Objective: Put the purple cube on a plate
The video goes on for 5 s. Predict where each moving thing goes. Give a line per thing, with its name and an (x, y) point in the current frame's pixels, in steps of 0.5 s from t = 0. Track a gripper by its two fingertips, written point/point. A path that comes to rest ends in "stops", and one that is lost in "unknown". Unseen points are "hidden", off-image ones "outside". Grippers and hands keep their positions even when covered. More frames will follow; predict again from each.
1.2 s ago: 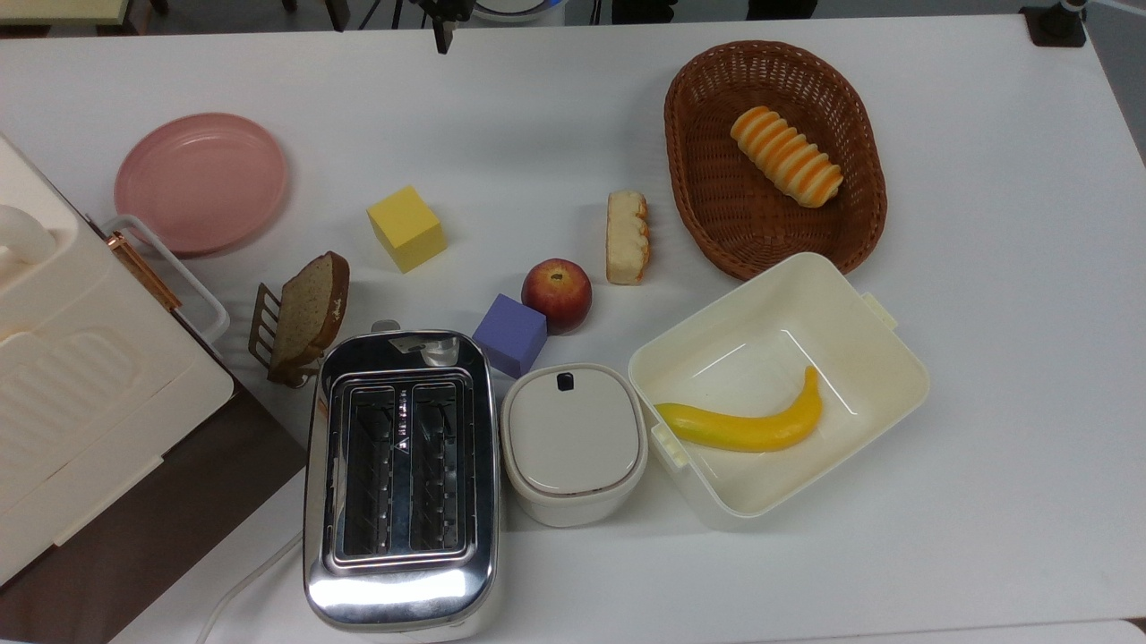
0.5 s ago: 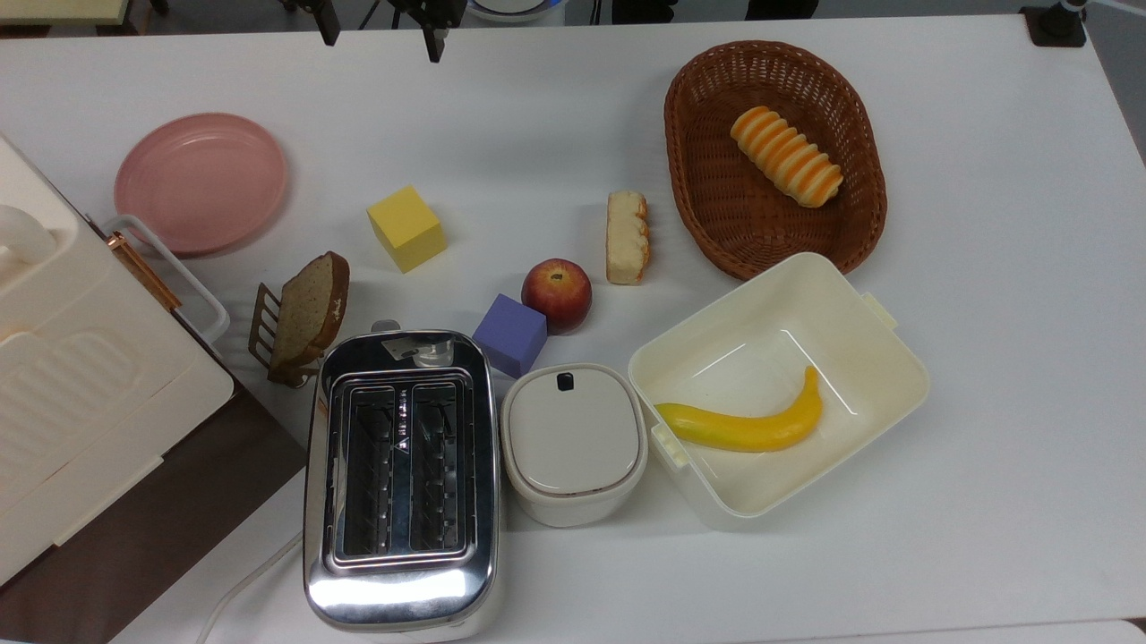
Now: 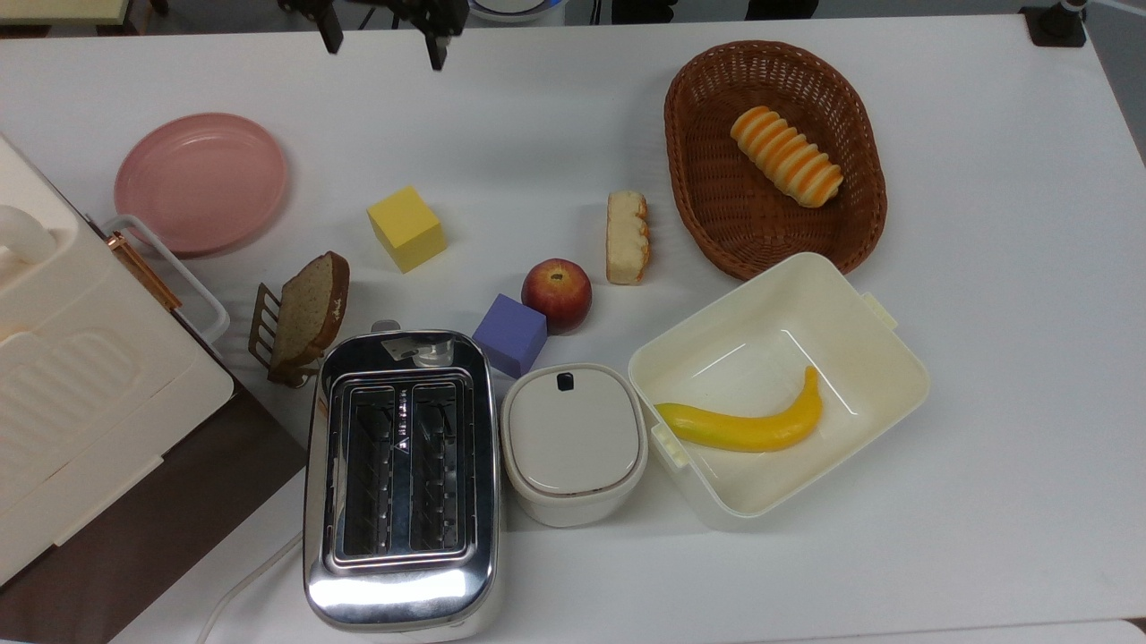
purple cube: (510, 336) (510, 336) (510, 336) (510, 336) (510, 336) (510, 336) (510, 336) (510, 336) (510, 336) (510, 336) (469, 299)
gripper: (338, 47)/(434, 63) (381, 111)/(461, 136) (467, 203)/(541, 236) (461, 242)/(532, 280) (455, 274)/(525, 312) (458, 286)/(528, 323) (472, 313)/(542, 347) (472, 314)/(543, 348) (474, 318)/(543, 351) (488, 330)/(531, 350) (459, 304)/(505, 326)

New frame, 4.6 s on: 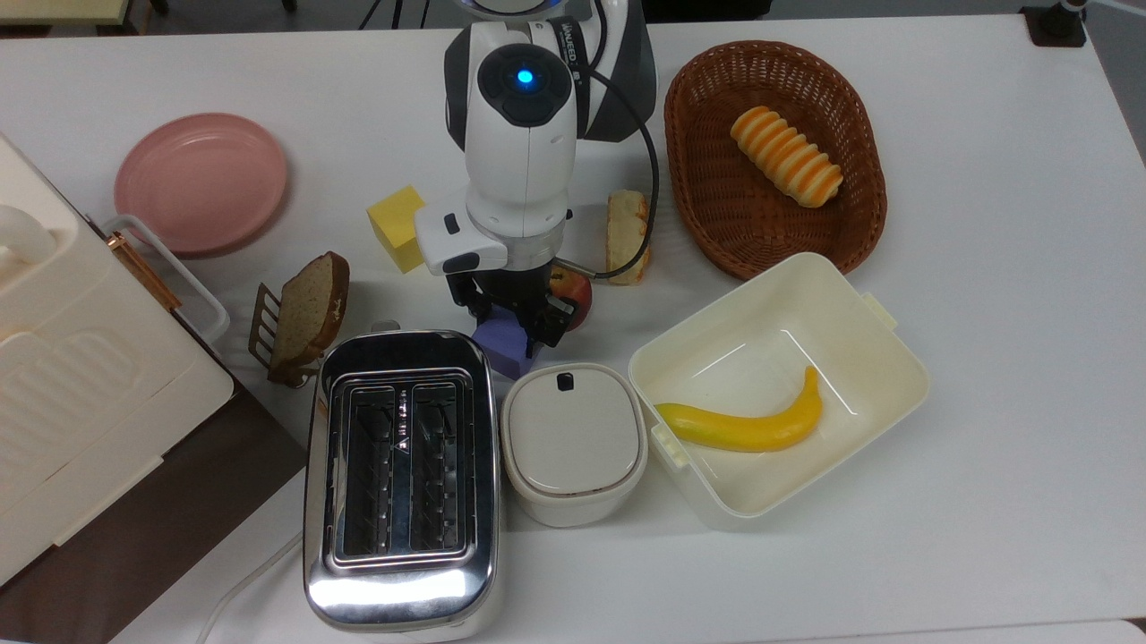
purple cube: (510, 336) (451, 281) (370, 200) (272, 162) (198, 139) (192, 154) (193, 156) (188, 155) (199, 150) stops
gripper: (488, 330)/(531, 350) (428, 269)/(475, 293) (341, 178)/(386, 206) (222, 120)/(261, 151) (169, 117)/(207, 146) (174, 136)/(211, 163) (172, 136)/(208, 163) (169, 137)/(205, 164) (155, 123)/(211, 166) (152, 119)/(211, 164) (241, 82)/(322, 120)

